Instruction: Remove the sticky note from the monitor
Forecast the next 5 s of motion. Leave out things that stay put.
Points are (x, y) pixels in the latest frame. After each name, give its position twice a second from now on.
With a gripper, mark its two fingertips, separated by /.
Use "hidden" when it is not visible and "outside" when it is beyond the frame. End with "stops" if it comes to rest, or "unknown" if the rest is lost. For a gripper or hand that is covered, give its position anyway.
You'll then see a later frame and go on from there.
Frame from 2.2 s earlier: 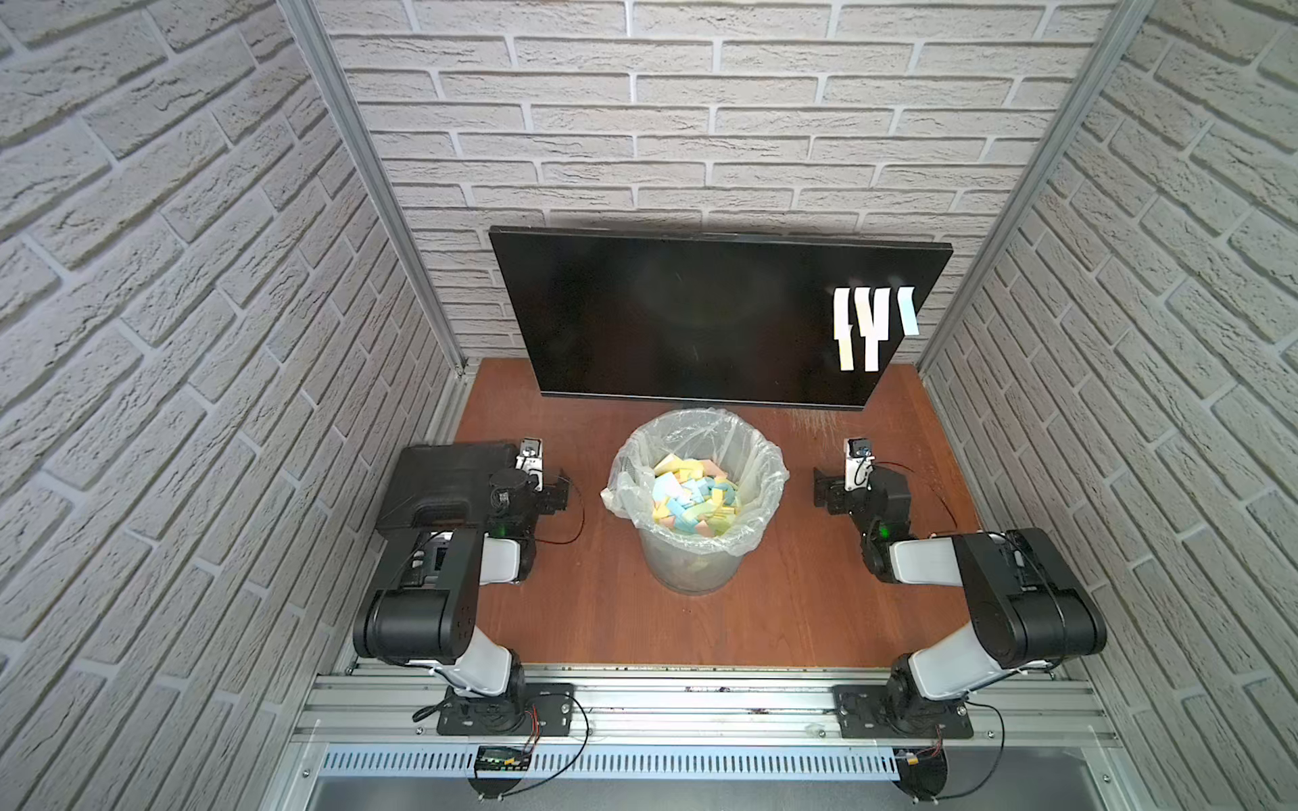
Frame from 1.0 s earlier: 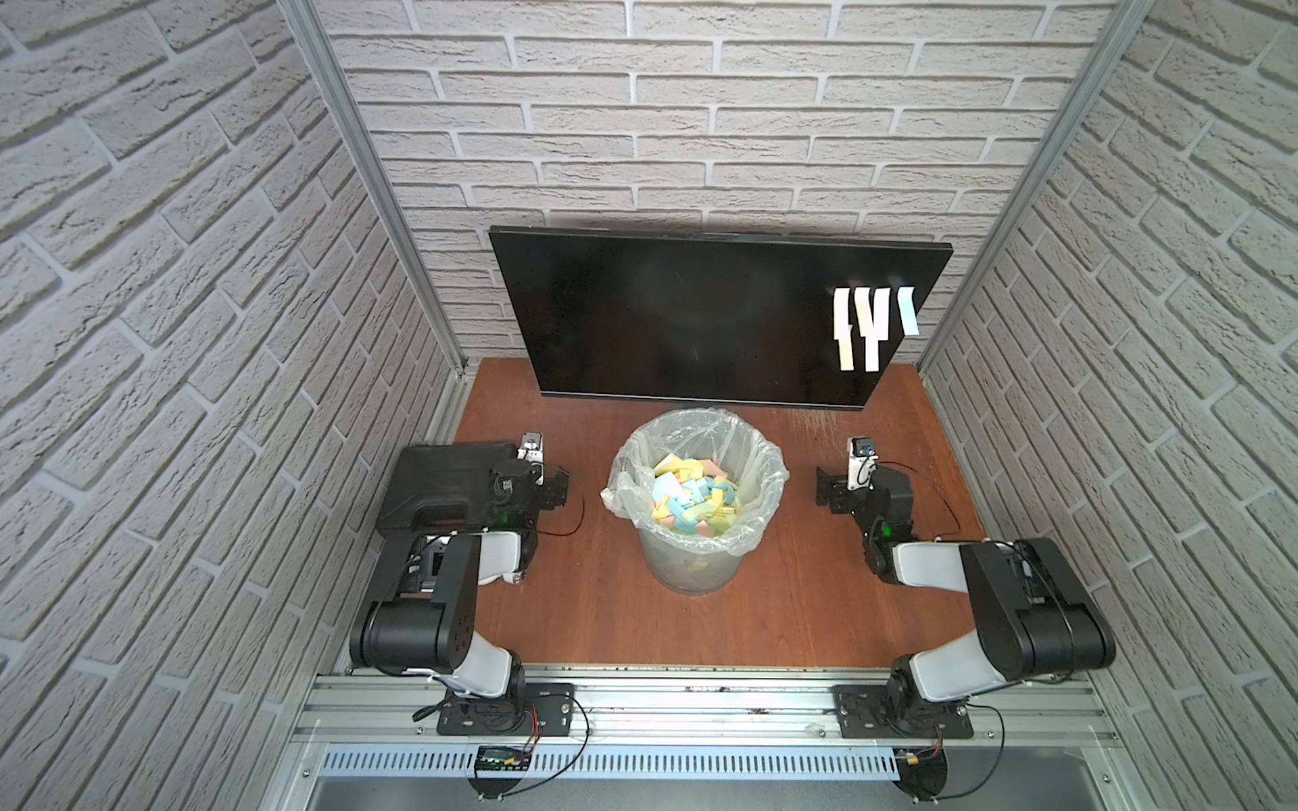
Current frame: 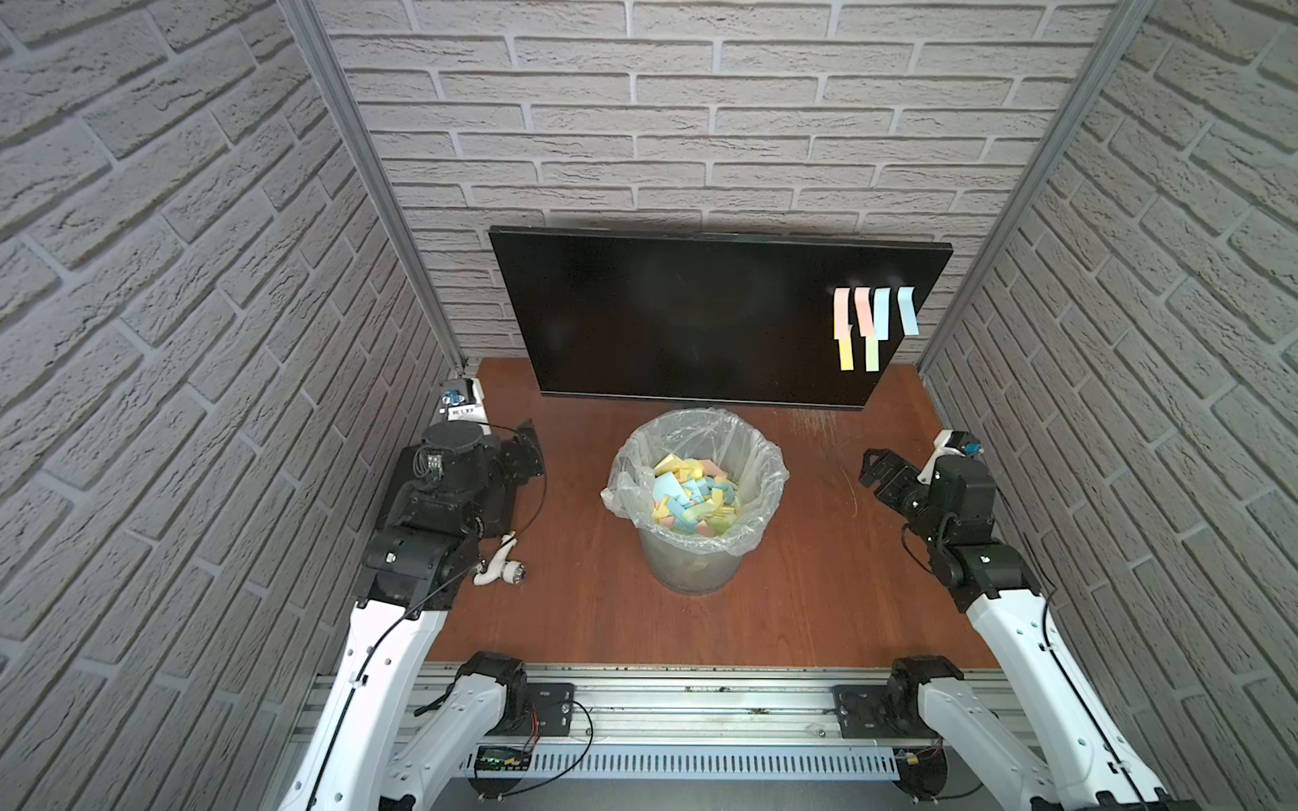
light blue sticky note: (907, 310) (907, 310) (907, 310) (907, 310) (907, 310) (907, 310) (907, 310) (907, 310) (907, 310) (917, 302) (879, 323)
left gripper: (529, 422)/(535, 436) (606, 428)/(604, 447) (657, 441)/(648, 460) (662, 449)/(647, 466) (661, 448)/(645, 464) (661, 448)/(645, 464) (661, 450)/(649, 462) stops
right gripper: (868, 450)/(862, 468) (870, 452)/(865, 469) (870, 457)/(866, 474) (877, 432)/(872, 447) (890, 382)/(888, 396) (909, 343)/(909, 356) (915, 323)/(914, 335) (913, 317)/(911, 329) (912, 317)/(910, 326) (921, 310)/(919, 316) (886, 329)/(883, 335)

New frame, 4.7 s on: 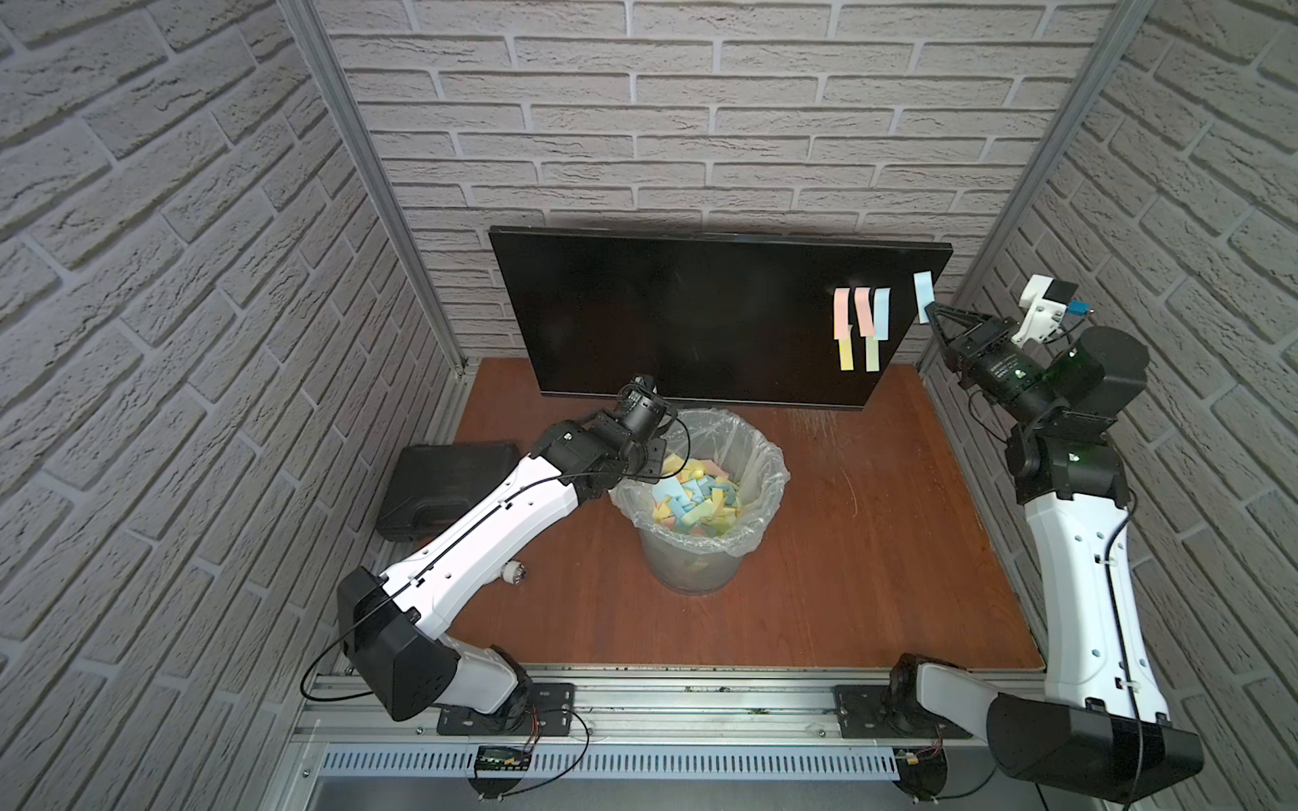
light blue sticky note: (925, 296) (841, 353) (726, 455) (696, 487) stops
right gripper: (929, 304)/(927, 310) (850, 356)/(846, 362) (739, 453)/(739, 459) (704, 471)/(704, 479) (696, 461)/(696, 471) (805, 392)/(803, 402) (881, 366)/(878, 375) (892, 339)/(888, 347) (888, 320)/(886, 330) stops

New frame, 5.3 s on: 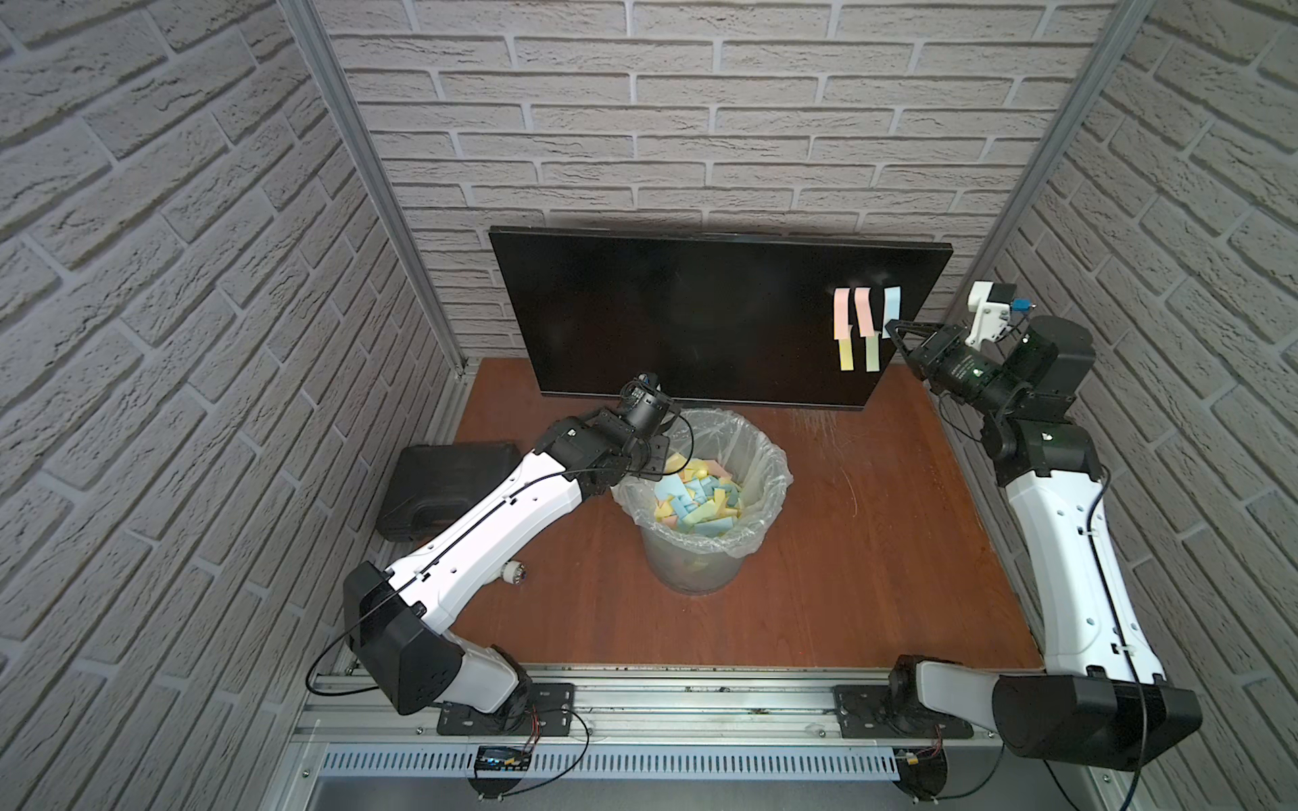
light blue sticky note: (890, 312) (858, 332) (765, 408) (705, 476) (692, 505) (701, 513) stops
right gripper: (888, 320)/(886, 326) (861, 342)/(857, 348) (771, 417)/(768, 423) (711, 472)/(710, 478) (694, 484)/(694, 491) (701, 464)/(701, 474) (757, 428)/(756, 438) (832, 397)/(829, 407) (872, 362)/(869, 372) (874, 334)/(872, 344) (868, 324)/(866, 334)

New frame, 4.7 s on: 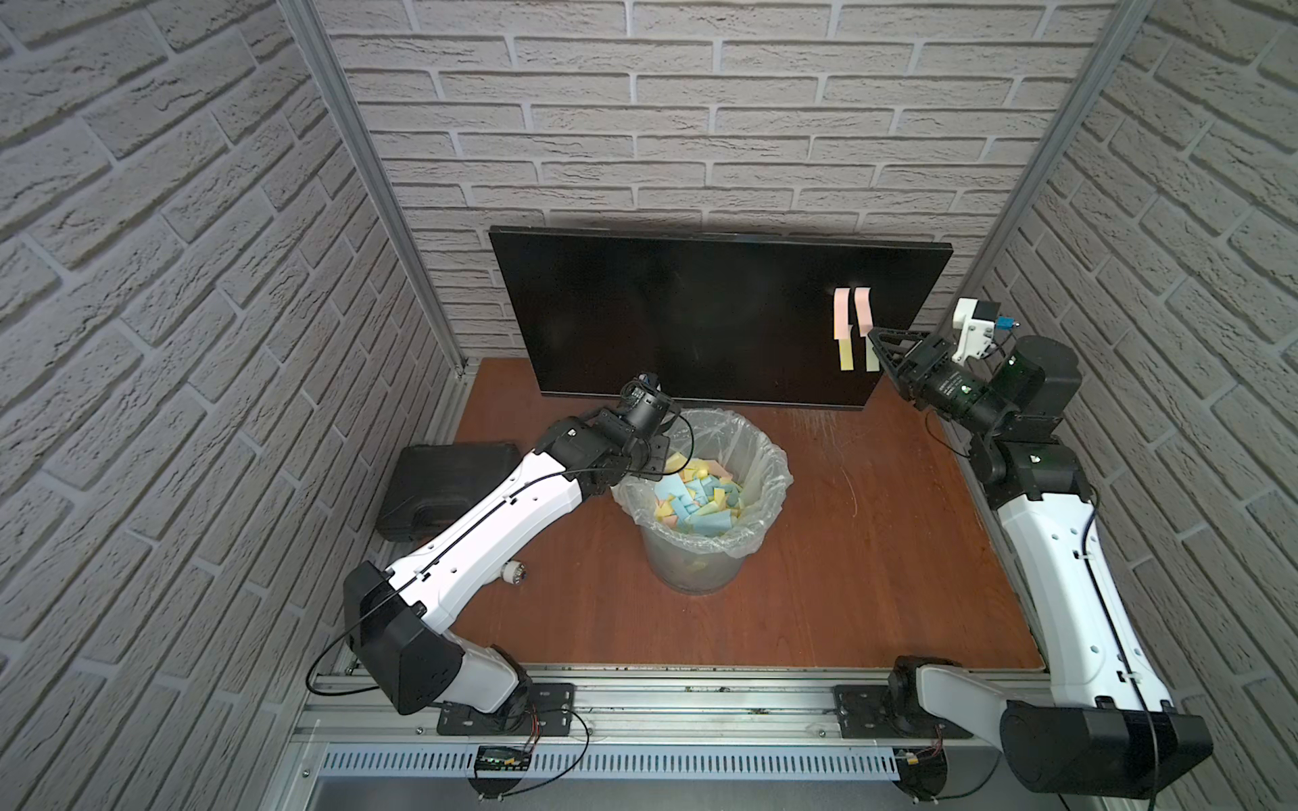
pink sticky note: (864, 312) (864, 312) (864, 312) (864, 312) (870, 309) (857, 316) (798, 374) (729, 443) (702, 486) (702, 497) (695, 502)
right gripper: (870, 326)/(868, 337) (866, 322)/(864, 333) (866, 317)/(864, 327) (866, 320)/(864, 326) (874, 314)/(870, 320) (863, 322)/(859, 328) (806, 378)/(803, 384) (739, 444)/(736, 450) (703, 473)/(703, 480) (694, 472)/(694, 481) (678, 472)/(678, 482)

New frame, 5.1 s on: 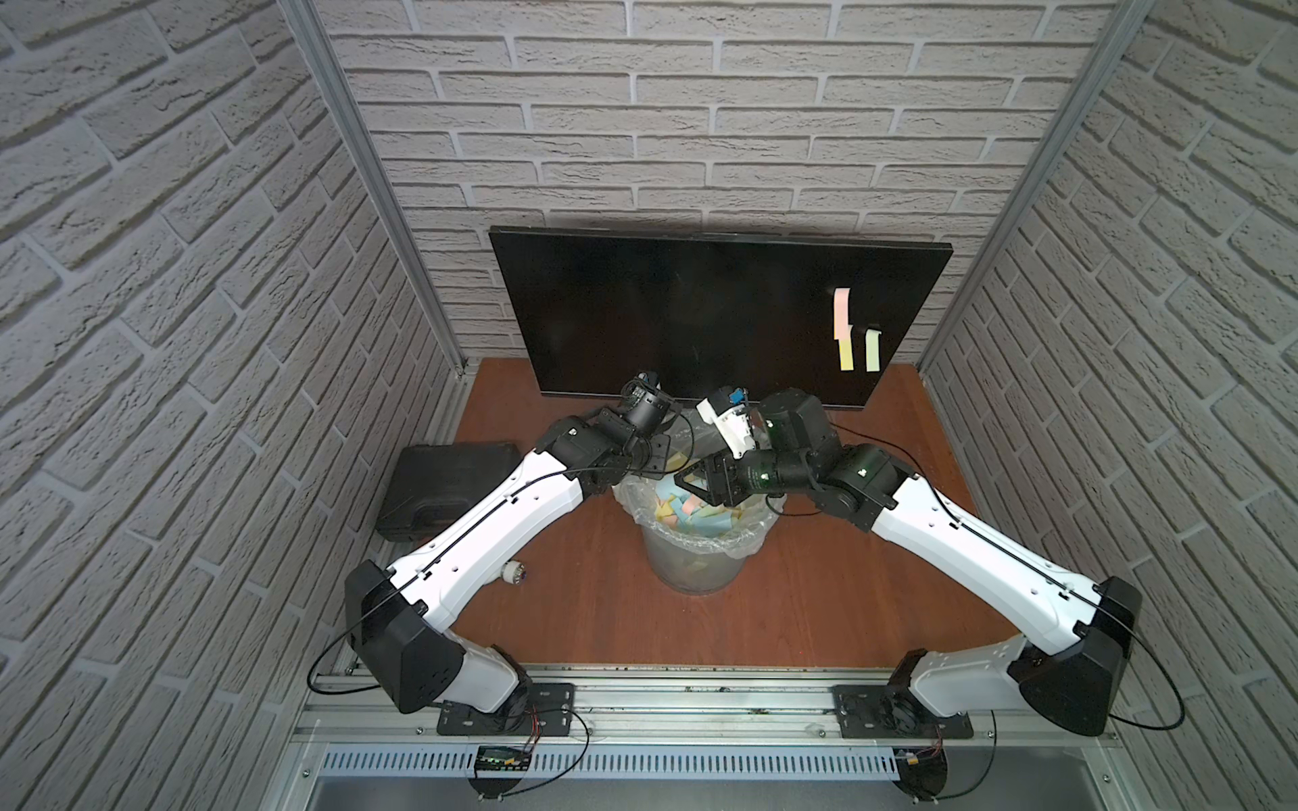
pink sticky note: (840, 312) (840, 312) (840, 312) (840, 312) (840, 312) (840, 312) (840, 312) (842, 311) (850, 306) (810, 345) (720, 445)
right gripper: (675, 472)/(675, 483) (695, 460)/(695, 470) (770, 404)/(769, 413) (850, 349)/(847, 358) (843, 328)/(839, 336) (838, 321)/(836, 331) (838, 320)/(836, 328) (840, 320)/(838, 326) (848, 317)/(846, 323) (813, 357)/(809, 363) (728, 452)/(727, 458)

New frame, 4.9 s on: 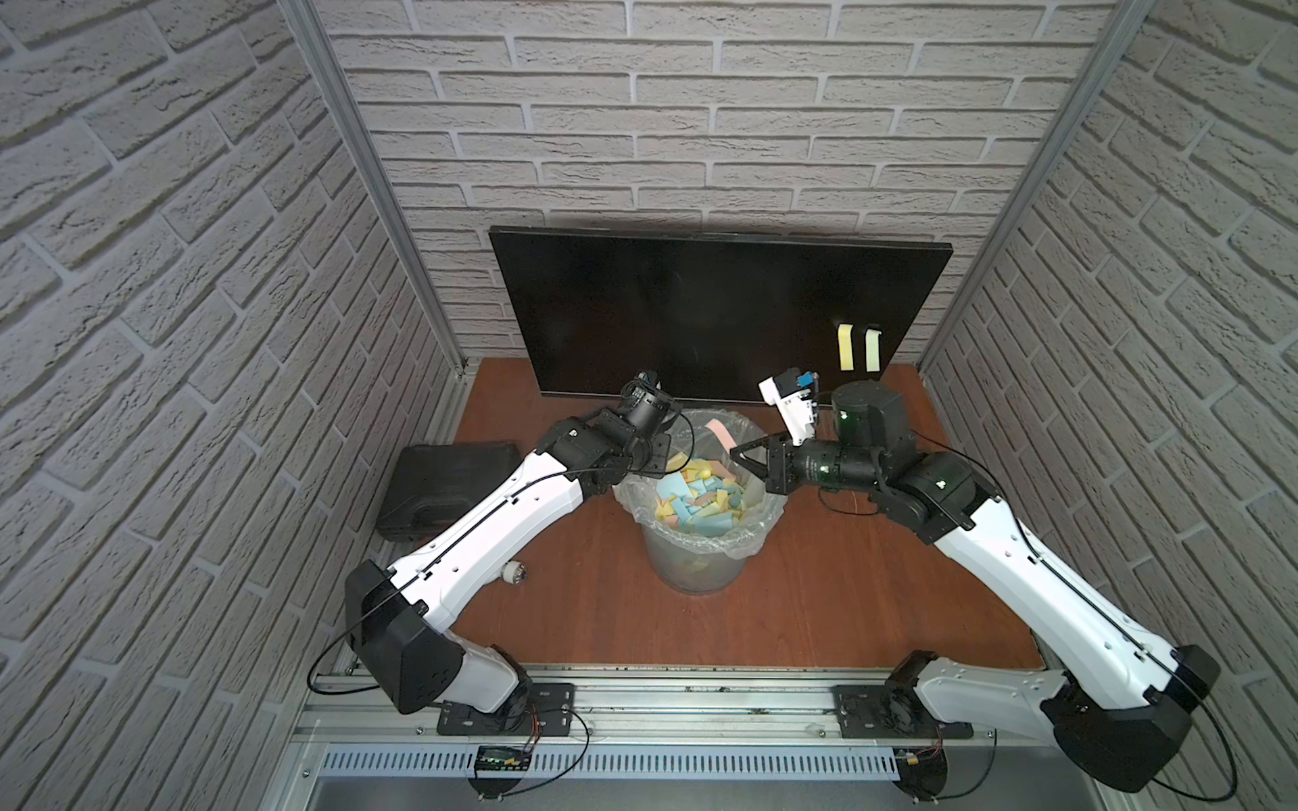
pink sticky note: (724, 440) (696, 481) (695, 483) (694, 485) (695, 489) (690, 497) (685, 499) (698, 494) (708, 489) (718, 484) (727, 479)
left gripper: (665, 448)/(659, 454) (665, 448)/(659, 454) (665, 448)/(659, 454) (665, 448)/(659, 454) (665, 448)/(659, 454) (665, 448)/(659, 454) (665, 448)/(659, 454) (667, 449)/(661, 455) (673, 447)/(666, 456) (682, 440)/(674, 456) (691, 432)/(681, 456)
right gripper: (732, 448)/(730, 454) (704, 478)/(704, 485) (701, 478)/(701, 485) (698, 477)/(698, 485) (696, 478)/(696, 487) (683, 489)/(686, 499) (672, 496)/(674, 505) (687, 485)/(689, 494) (698, 472)/(700, 482) (704, 459)/(705, 469) (709, 447)/(710, 457)

